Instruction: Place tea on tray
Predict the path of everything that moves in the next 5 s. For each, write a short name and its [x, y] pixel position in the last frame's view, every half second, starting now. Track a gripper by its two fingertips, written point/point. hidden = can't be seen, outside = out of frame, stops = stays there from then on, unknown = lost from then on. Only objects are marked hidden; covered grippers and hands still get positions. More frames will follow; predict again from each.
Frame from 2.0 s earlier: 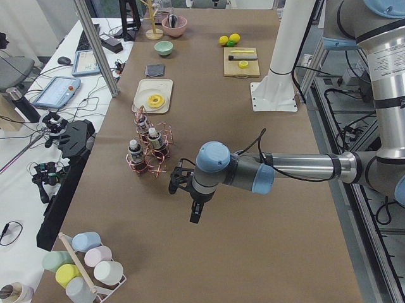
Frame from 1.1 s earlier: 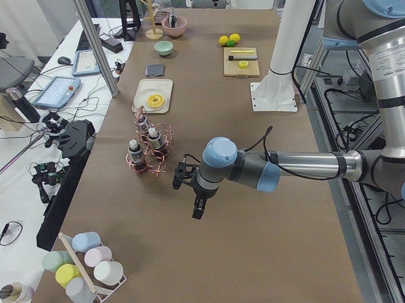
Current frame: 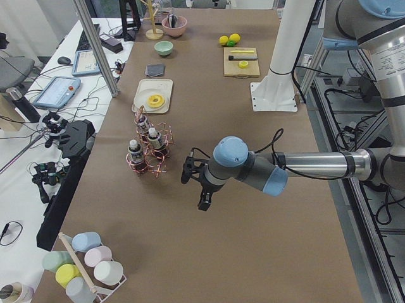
robot's left gripper: [200, 206]/[205, 185] [185, 180]/[191, 162] [171, 154]/[177, 138] [163, 140]/[169, 126] [157, 138]/[164, 125] [155, 138]/[162, 125] [152, 139]/[159, 126] [150, 138]/[156, 128] [150, 137]/[154, 128] [151, 134]/[153, 129] [148, 130]/[151, 125]

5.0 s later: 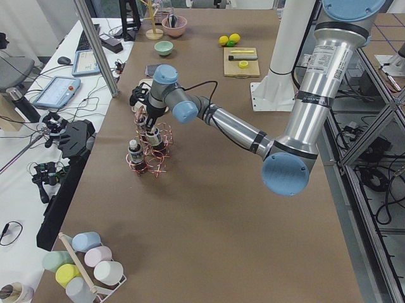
tea bottle with white cap: [156, 140] [157, 126] [170, 111] [189, 95] [205, 83] [209, 84] [213, 84] [213, 85] [213, 85] [213, 85] hidden
robot's left gripper: [149, 130]/[151, 125] [147, 112]/[149, 107] [166, 92]/[167, 87] [187, 75]/[188, 71] [203, 72]/[204, 68] [210, 72]/[210, 69] [210, 72]/[210, 69] [211, 72]/[211, 65] [199, 78]/[201, 69] [183, 94]/[185, 83] [174, 117]/[177, 104]
robot's right gripper: [217, 10]/[214, 7] [217, 10]/[214, 7] [216, 10]/[214, 7] [216, 10]/[213, 7] [216, 10]/[213, 7] [216, 10]/[213, 7] [216, 10]/[213, 7] [213, 9]/[211, 7] [204, 14]/[203, 12] [204, 37]/[202, 35] [213, 57]/[212, 51]

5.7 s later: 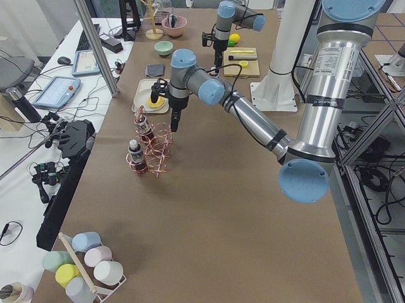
robot's left gripper: [174, 131]/[177, 117] [179, 132]/[181, 117] [179, 133]/[182, 117] [177, 139]/[180, 123] [181, 161]/[185, 143] [183, 166]/[187, 147] stops
robot's right gripper: [217, 73]/[216, 65] [213, 75]/[212, 69] [213, 74]/[213, 71] [203, 68]/[203, 65] [175, 60]/[175, 57] [150, 59]/[151, 55] [147, 62]/[147, 59] [147, 63]/[148, 60] [149, 65]/[149, 62] [149, 65]/[150, 62] [151, 65]/[151, 58]

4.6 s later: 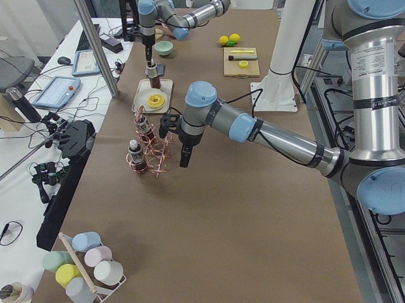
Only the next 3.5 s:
robot's left gripper: [182, 166]/[186, 147] [182, 166]/[186, 148] [181, 173]/[185, 154] [173, 192]/[180, 173] [172, 194]/[179, 173] [175, 194]/[182, 173] [186, 210]/[191, 188] [186, 214]/[191, 191]
robot's right gripper: [149, 66]/[150, 62] [151, 64]/[152, 56] [166, 42]/[165, 35] [185, 24]/[182, 18] [198, 15]/[195, 9] [200, 11]/[197, 6] [199, 5]/[196, 1] [199, 5]/[196, 0]

